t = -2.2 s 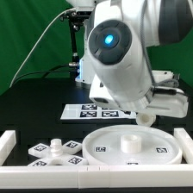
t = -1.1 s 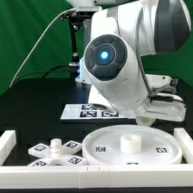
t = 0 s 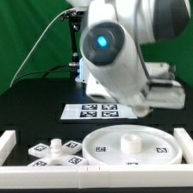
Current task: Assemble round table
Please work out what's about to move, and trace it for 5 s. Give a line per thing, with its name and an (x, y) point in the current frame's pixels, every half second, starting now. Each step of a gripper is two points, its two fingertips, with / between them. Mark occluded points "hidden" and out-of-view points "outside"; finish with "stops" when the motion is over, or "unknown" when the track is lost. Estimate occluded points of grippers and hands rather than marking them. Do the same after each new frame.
white cylindrical table leg: (141, 109) (143, 96) (140, 100) (135, 99) (133, 96) (132, 99) (133, 102) (134, 106) (132, 115) (132, 121) (132, 123)
gripper: (135, 108)/(151, 110) (135, 94)/(153, 94) (127, 93)/(146, 91) (124, 95)/(144, 93) (122, 87)/(143, 86) (120, 89)/(141, 88) (121, 90)/(142, 89) (123, 96)/(143, 95) (121, 106)/(141, 105) (121, 114)/(141, 113) (116, 114)/(145, 112)

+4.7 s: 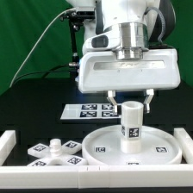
gripper: (121, 114)/(141, 113) (114, 112)/(146, 110) (120, 118)/(152, 114) (123, 118)/(143, 117) (122, 118)/(142, 120) (127, 116)/(139, 121) (119, 115)/(143, 119) (115, 117)/(147, 117) (115, 121)/(146, 115) (120, 120)/(141, 117) (121, 118)/(139, 120)

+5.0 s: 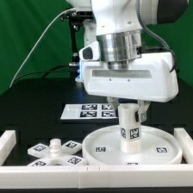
gripper: (121, 118)/(139, 120) (128, 116)/(137, 121) (120, 116)/(146, 119) (117, 118)/(149, 116) (117, 121)/(146, 114) (120, 122)/(143, 114) (123, 120)/(141, 116) (119, 118)/(140, 119) (120, 117)/(138, 119) (127, 116)/(134, 120) (128, 114)/(138, 120)

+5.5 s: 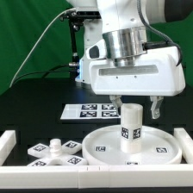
gripper: (124, 115)/(151, 117) (118, 118)/(151, 115) (119, 120)/(147, 114) (120, 122)/(141, 114) (122, 120)/(140, 116) (121, 118)/(142, 118) (122, 117)/(141, 120) (117, 116)/(146, 120) (86, 101)/(121, 100) (86, 102)/(122, 101) (58, 110)/(93, 107)

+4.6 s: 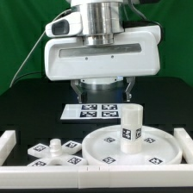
gripper: (86, 102)/(122, 101) (54, 114)/(89, 110) (52, 116)/(87, 112) (40, 131)/(77, 128) (33, 140)/(69, 138) (44, 140)/(80, 138) (38, 135)/(73, 131) (42, 128)/(75, 126) (40, 131)/(73, 131) (32, 143)/(66, 142) (36, 145)/(69, 146)

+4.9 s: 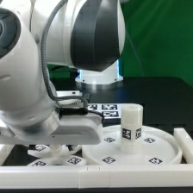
white cross-shaped table base: (56, 155) (54, 155) (52, 150) (54, 141) (52, 142) (53, 139) (58, 139) stops
gripper: (35, 147)/(68, 147) (43, 145)/(62, 145) (47, 143)/(57, 143) (50, 128)/(60, 128) (47, 131)/(57, 131) (49, 128)/(58, 128) (56, 127)/(64, 127) (45, 124)/(72, 124) (44, 126)/(72, 126) (44, 129)/(72, 129) (46, 128)/(70, 129)

